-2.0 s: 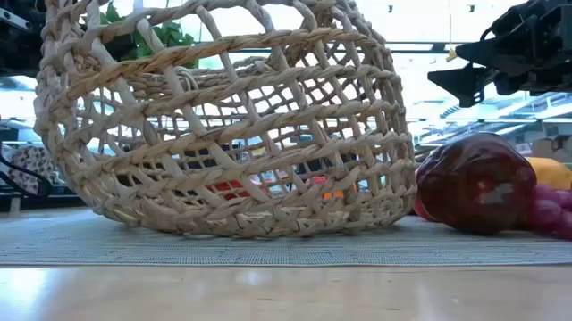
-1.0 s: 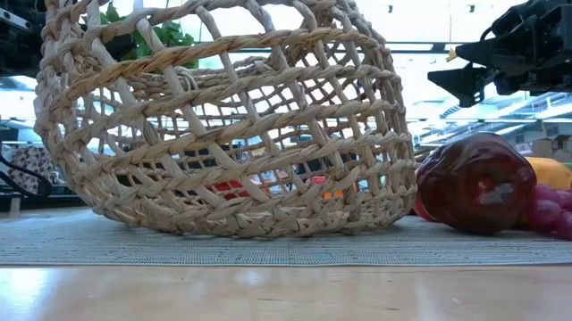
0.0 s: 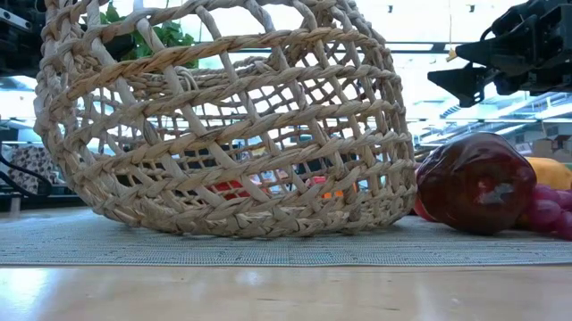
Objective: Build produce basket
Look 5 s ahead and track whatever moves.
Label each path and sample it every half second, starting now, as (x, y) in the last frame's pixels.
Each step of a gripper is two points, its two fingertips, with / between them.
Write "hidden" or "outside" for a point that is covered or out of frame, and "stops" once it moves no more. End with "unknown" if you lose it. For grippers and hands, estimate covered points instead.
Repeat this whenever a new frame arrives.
red pomegranate: (403, 185) (403, 185) (403, 185) (403, 185) (403, 185) (403, 185) (403, 185) (403, 185) (403, 185) (403, 185) (403, 148)
right gripper: (428, 76)/(456, 50) (434, 29)/(465, 0) (432, 39)/(448, 1) (418, 77)/(416, 51) (412, 96)/(406, 75) (410, 112)/(402, 97) (405, 140)/(395, 135) (402, 155)/(388, 155) (399, 179)/(383, 180) (397, 185)/(386, 186) (399, 145)/(389, 147)

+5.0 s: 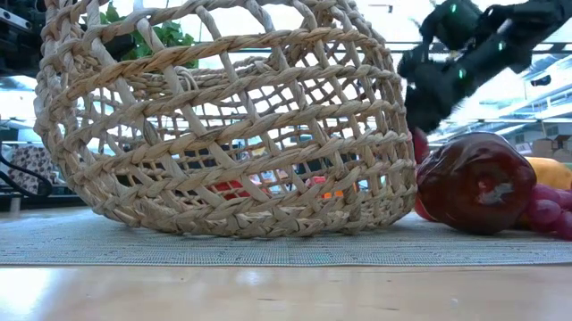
red pomegranate: (403, 148) (341, 32) hidden hidden hidden hidden hidden hidden hidden hidden (188, 6)
right gripper: (399, 145)/(389, 147) (341, 29)/(327, 27) outside outside outside outside outside outside outside outside (185, 4)/(166, 0)

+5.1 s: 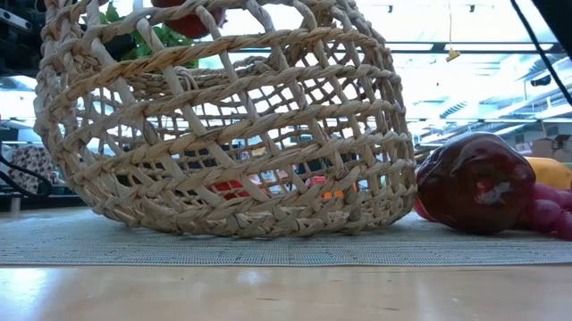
red pomegranate: (188, 6) (191, 52) (202, 91) (205, 140) (182, 171) (177, 177) stops
right gripper: (185, 4)/(166, 0) (188, 47)/(163, 30) (196, 76)/(186, 62) (201, 83)/(190, 74) (193, 46)/(178, 40) outside outside (353, 67)/(338, 50) (388, 90)/(389, 71) (429, 46)/(451, 0) outside

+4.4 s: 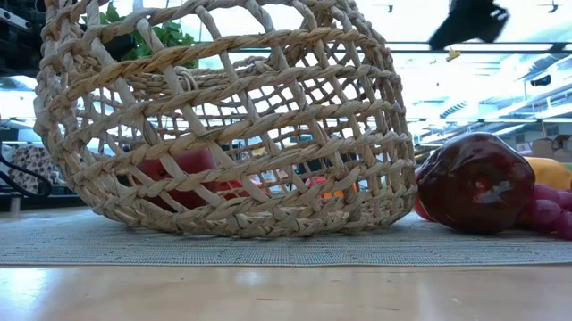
green pea pod: hidden hidden hidden hidden hidden hidden (501, 41) (383, 5) hidden hidden hidden
right gripper: (429, 46)/(451, 0) outside outside outside outside outside (476, 40)/(484, 42) (371, 2)/(379, 5) outside outside outside

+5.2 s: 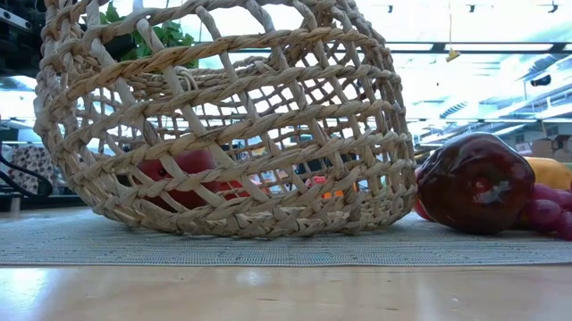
green pea pod: hidden hidden (189, 3) (184, 23) (190, 59) (217, 113) (244, 167) (265, 193) stops
right gripper: outside outside outside outside (185, 55)/(172, 50) (197, 75)/(186, 69) (209, 95)/(199, 87) (209, 48)/(197, 41) outside outside outside

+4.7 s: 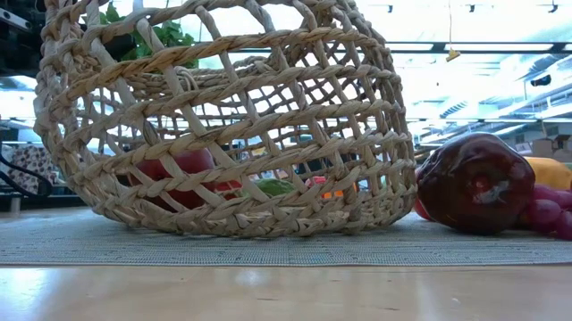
right gripper: outside outside outside (340, 146)/(323, 145) (341, 160)/(323, 160) (343, 175)/(323, 174) (346, 186)/(327, 187) (348, 193)/(331, 194) (346, 193)/(333, 194) (344, 192)/(333, 193) (342, 188)/(332, 189)

